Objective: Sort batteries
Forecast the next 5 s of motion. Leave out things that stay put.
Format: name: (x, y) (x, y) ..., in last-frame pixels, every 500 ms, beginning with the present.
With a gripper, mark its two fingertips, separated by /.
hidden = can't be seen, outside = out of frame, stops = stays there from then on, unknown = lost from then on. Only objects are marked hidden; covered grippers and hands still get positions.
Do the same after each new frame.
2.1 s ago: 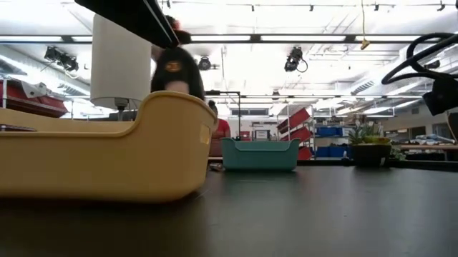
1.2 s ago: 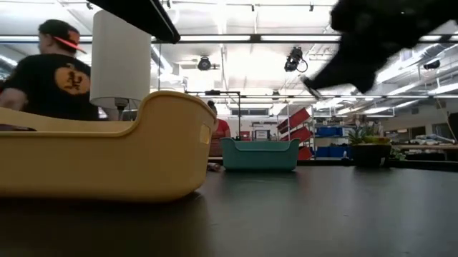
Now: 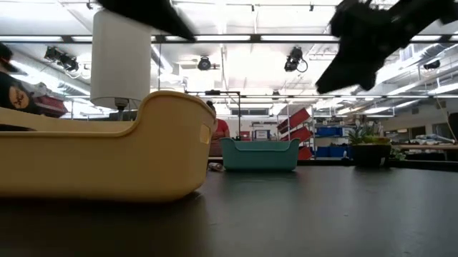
left gripper: (192, 41)/(196, 38) (173, 48)/(180, 44) (163, 68)/(170, 63) (167, 105)/(174, 101) (175, 136)/(182, 133) (178, 156)/(186, 153) (183, 159)/(189, 158) (189, 141)/(193, 139) (171, 110)/(176, 108) (148, 76)/(154, 73) (138, 58)/(144, 55)
right gripper: (319, 94)/(316, 86) (354, 90)/(351, 82) (363, 61)/(365, 56) (323, 22)/(327, 16) (292, 36)/(292, 24) (298, 54)/(298, 45) (297, 54)/(298, 44) (299, 58)/(299, 48) (300, 55)/(300, 45) (299, 52)/(300, 41) (316, 61)/(316, 51)

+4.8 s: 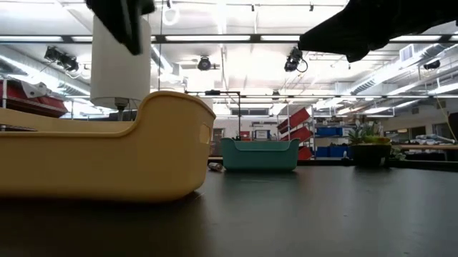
silver and black battery: hidden hidden hidden hidden hidden hidden hidden hidden hidden (447, 173) (392, 175)
left gripper: (135, 55)/(140, 52) (143, 63)/(149, 59) (152, 71)/(158, 66) (163, 79)/(169, 73) (180, 86)/(185, 82) (177, 91)/(183, 86) (176, 97)/(182, 93) (175, 99)/(181, 94) (174, 101)/(180, 96) (171, 104)/(178, 99) (165, 110)/(173, 104)
right gripper: (299, 49)/(300, 38) (341, 79)/(340, 70) (383, 109)/(381, 103) (417, 133)/(414, 128) outside outside outside outside outside outside (428, 175)/(421, 170)

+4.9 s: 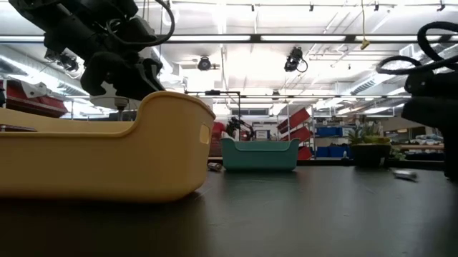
silver and black battery: (404, 175) (341, 175) (330, 174) (322, 173) (322, 173) (322, 173) (245, 116) hidden hidden hidden hidden
left gripper: (165, 111)/(172, 105) (167, 105)/(175, 99) (165, 109)/(173, 103) (164, 112)/(172, 106) (162, 113)/(170, 107) (162, 113)/(170, 107) (175, 98)/(180, 94) (145, 90)/(151, 86) (116, 82)/(122, 78) (19, 134)/(29, 131) (0, 146)/(4, 143)
right gripper: (452, 181)/(446, 175) (328, 155)/(323, 148) (326, 144)/(321, 139) (323, 140)/(318, 135) (315, 161)/(311, 157) (316, 178)/(313, 172) (240, 116)/(238, 111) (241, 92)/(238, 86) (241, 67)/(238, 61) (238, 56)/(235, 49) (257, 65)/(255, 55)

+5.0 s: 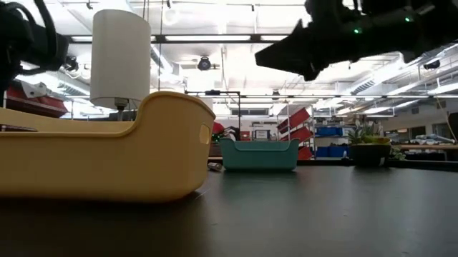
left gripper: (0, 146)/(4, 143) (0, 164)/(1, 161) (6, 173)/(14, 170) (13, 162)/(22, 159) (91, 60)/(100, 53) (124, 24)/(132, 17) (142, 9)/(149, 4) (145, 59)/(151, 49) (155, 71)/(160, 65) (168, 72)/(173, 67) (176, 73)/(181, 68)
right gripper: (257, 65)/(255, 55) (263, 64)/(261, 53) (263, 62)/(263, 51) (263, 61)/(263, 51) (264, 61)/(263, 50) (266, 56)/(265, 46) (268, 51)/(267, 42) (241, 67)/(240, 57) (216, 114)/(212, 109) (208, 130)/(205, 126) (209, 136)/(206, 132)

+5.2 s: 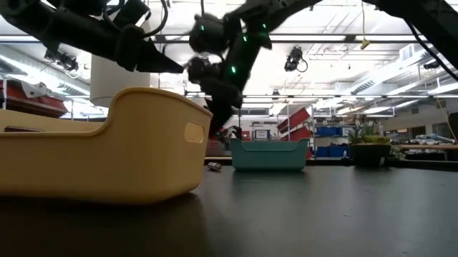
teal plastic bin: (269, 154) (269, 154) (272, 154) (275, 154) stops
copper and black battery: (215, 166) (215, 166) (215, 166) (219, 167) (223, 167) (220, 131) (226, 87) hidden hidden hidden hidden
left gripper: (180, 74)/(184, 69) (170, 79)/(174, 74) (114, 106)/(124, 78) (105, 102)/(117, 73) (96, 99)/(111, 69) (95, 101)/(110, 70) (95, 103)/(110, 73) (91, 102)/(109, 74) (84, 98)/(108, 75) (84, 91)/(110, 63) (88, 85)/(114, 53)
right gripper: (210, 138)/(207, 134) (210, 150)/(202, 146) (213, 166)/(206, 161) (213, 168)/(210, 164) (213, 171)/(214, 166) (208, 133)/(210, 130) (215, 88)/(216, 83) (187, 67)/(187, 70) (131, 55)/(131, 75) (208, 59)/(210, 84) (333, 110)/(334, 120)

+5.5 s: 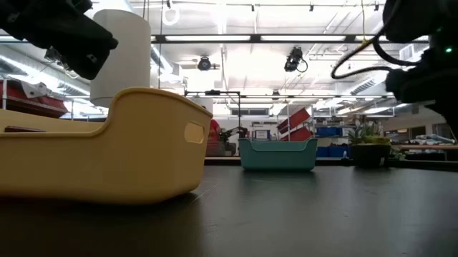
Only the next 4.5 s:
left gripper: (92, 79)/(117, 43) (92, 80)/(117, 46) (91, 82)/(113, 49) (91, 82)/(110, 51) (90, 85)/(109, 54) stops

